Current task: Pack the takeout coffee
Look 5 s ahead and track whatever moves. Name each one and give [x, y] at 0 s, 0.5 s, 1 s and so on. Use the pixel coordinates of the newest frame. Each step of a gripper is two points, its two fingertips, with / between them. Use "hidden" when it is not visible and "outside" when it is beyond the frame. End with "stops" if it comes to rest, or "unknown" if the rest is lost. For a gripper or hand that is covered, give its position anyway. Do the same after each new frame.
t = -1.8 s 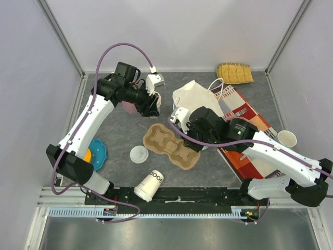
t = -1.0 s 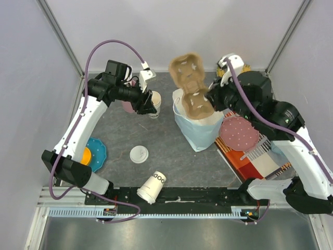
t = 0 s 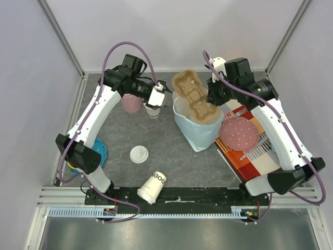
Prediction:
brown cardboard cup carrier: [196, 97] [197, 101] [197, 106] [196, 112] [197, 116] [196, 119] [195, 123] [194, 126] stops
light blue paper bag: [198, 117] [198, 118] [198, 120] [197, 117] [197, 121] [197, 125] [195, 127] [193, 128] [193, 128] [193, 126] [193, 125]
robot's left gripper: [173, 94]/[168, 106] [177, 99]/[173, 107] [173, 107]/[173, 107] [172, 106]/[172, 106] [173, 108]/[173, 108] [172, 114]/[172, 114] [173, 117]/[173, 117] [172, 118]/[172, 118] stops
robot's right gripper: [207, 100]/[208, 99] [209, 105]/[209, 105] [208, 109]/[208, 109] [206, 116]/[206, 116] [207, 119]/[208, 119] [204, 124]/[204, 124] [201, 127]/[201, 126] [198, 131]/[198, 131] [195, 133]/[199, 129] [187, 129]/[200, 119] [185, 117]/[200, 105]

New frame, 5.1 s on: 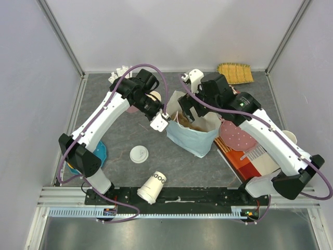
robot's left gripper: [170, 120]/[170, 120] [171, 120]/[171, 120] [171, 120]/[171, 120] [171, 120]/[171, 120] [171, 121]/[171, 121] [170, 120]/[170, 120] [170, 120]/[170, 120] [170, 120]/[170, 120] [174, 113]/[164, 125] [168, 107]/[159, 126] [154, 118]/[152, 139]
robot's right gripper: [183, 114]/[198, 101] [185, 109]/[191, 104] [185, 116]/[191, 112] [185, 121]/[190, 117] [186, 131]/[190, 128] [188, 138]/[192, 135] [183, 132]/[191, 125] [177, 114]/[188, 104] [182, 102]/[198, 90] [179, 109]/[189, 88] [162, 143]/[159, 119]

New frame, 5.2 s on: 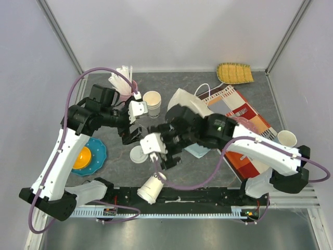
white paper coffee cup: [152, 186] [152, 186] hidden hidden hidden hidden [151, 178] [151, 174] [148, 165] [148, 153] [152, 143]
white plastic cup lid: [146, 196] [146, 196] hidden hidden hidden hidden [142, 182] [141, 176] [139, 164] [139, 150] [145, 139]
robot's left gripper: [140, 119]/[144, 138] [123, 121]/[133, 135] [125, 121]/[134, 135] [126, 120]/[135, 134] [126, 120]/[135, 134] [126, 120]/[135, 134] [126, 119]/[135, 133] [126, 120]/[135, 133] [126, 111]/[135, 124] [121, 98]/[133, 112] [127, 101]/[137, 115]
robot's right gripper: [160, 162]/[152, 140] [168, 190]/[155, 174] [161, 190]/[149, 176] [162, 193]/[150, 179] [161, 193]/[151, 180] [161, 190]/[153, 178] [158, 187]/[152, 174] [157, 182]/[154, 169] [151, 175]/[151, 160] [146, 164]/[148, 148] [147, 155]/[152, 139]

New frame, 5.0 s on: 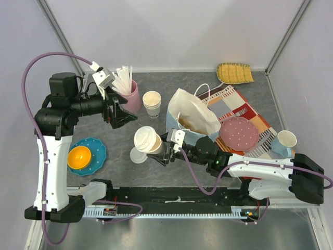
white paper coffee cup: [152, 143] [154, 140] [154, 141] [155, 143] [157, 146] [164, 151] [162, 155] [164, 155] [163, 156] [158, 156] [156, 151]
white plastic cup lid: [145, 139] [147, 135] [146, 137] [148, 138] [148, 132] [138, 136] [148, 162] [150, 183] stops
robot's left gripper: [129, 101]/[137, 116] [137, 115]/[141, 128] [141, 125]/[144, 133] [143, 128]/[143, 128] [142, 123]/[142, 123] [131, 128]/[131, 128] [145, 149]/[145, 149] [151, 154]/[152, 163] [149, 129]/[150, 142] [153, 142]/[153, 149] [150, 140]/[150, 140]
robot's right gripper: [147, 154]/[152, 139] [148, 151]/[154, 135] [147, 151]/[152, 135] [150, 152]/[155, 137] [152, 154]/[158, 139] [160, 160]/[165, 145] [161, 165]/[165, 150] [163, 164]/[167, 149] [162, 165]/[166, 151] [157, 165]/[160, 151] [158, 165]/[164, 146]

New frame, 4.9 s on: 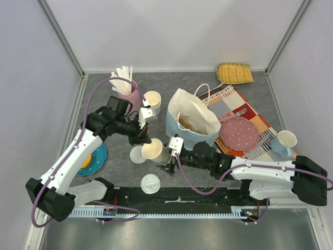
white paper coffee cup: [156, 152] [158, 151] [160, 152] [160, 153] [161, 153] [161, 153] [161, 154] [162, 156] [162, 157] hidden hidden
robot's left gripper: [151, 141]/[151, 141] [152, 142]/[152, 142] [154, 147]/[154, 147] [155, 146]/[155, 146] [156, 145]/[156, 145] [156, 146]/[156, 146] [159, 149]/[159, 149] [157, 150]/[157, 150] [158, 150]/[158, 150] [156, 142]/[159, 146] [154, 136]/[158, 141]
robot's right gripper: [157, 166]/[162, 147] [161, 152]/[173, 137] [155, 160]/[164, 147] [162, 174]/[162, 156] [163, 167]/[163, 162] [165, 172]/[163, 161] [167, 168]/[164, 159] [165, 170]/[165, 169] [166, 170]/[165, 169] [169, 175]/[168, 172] [171, 182]/[163, 164]

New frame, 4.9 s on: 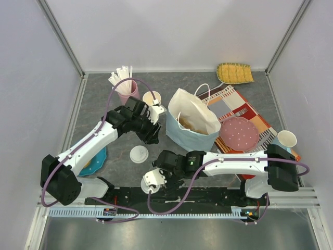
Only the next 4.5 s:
white plastic cup lid: [150, 183] [150, 183] [150, 183] hidden hidden hidden hidden hidden [143, 182] [138, 167]
robot's left gripper: [154, 136]/[158, 142] [150, 128]/[154, 134] [122, 113]/[130, 117] [116, 119]/[124, 123] stops
robot's right gripper: [172, 183]/[165, 165] [165, 179]/[158, 160] [145, 189]/[137, 170] [154, 200]/[150, 189] [156, 194]/[153, 184] [156, 191]/[154, 185] [154, 191]/[153, 187] [152, 190]/[152, 190] [143, 189]/[143, 189] [131, 175]/[131, 175]

